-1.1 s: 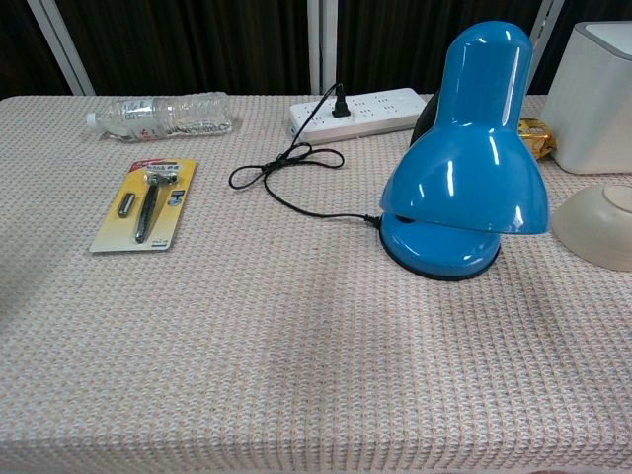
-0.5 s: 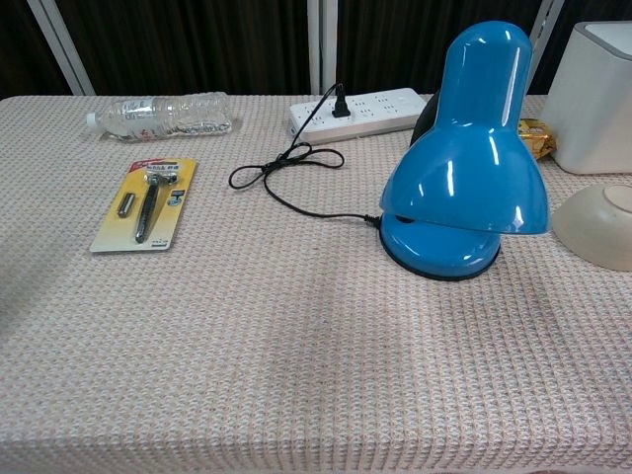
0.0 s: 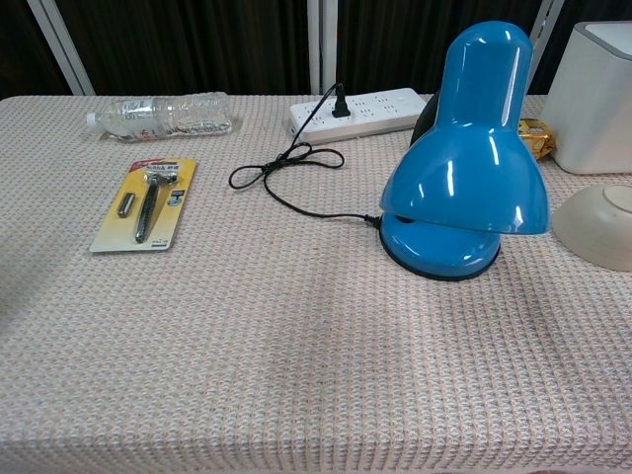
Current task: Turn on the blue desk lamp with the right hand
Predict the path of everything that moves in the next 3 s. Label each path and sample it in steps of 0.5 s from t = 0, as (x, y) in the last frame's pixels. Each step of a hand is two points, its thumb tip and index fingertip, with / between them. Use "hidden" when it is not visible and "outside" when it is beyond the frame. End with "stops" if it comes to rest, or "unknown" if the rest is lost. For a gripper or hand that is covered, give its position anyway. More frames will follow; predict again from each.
right robot hand: outside (630, 183)/(609, 124) (608, 225)/(531, 181) (563, 242)/(488, 207) (543, 248)/(468, 214) (544, 252)/(467, 221) (549, 239)/(473, 207)

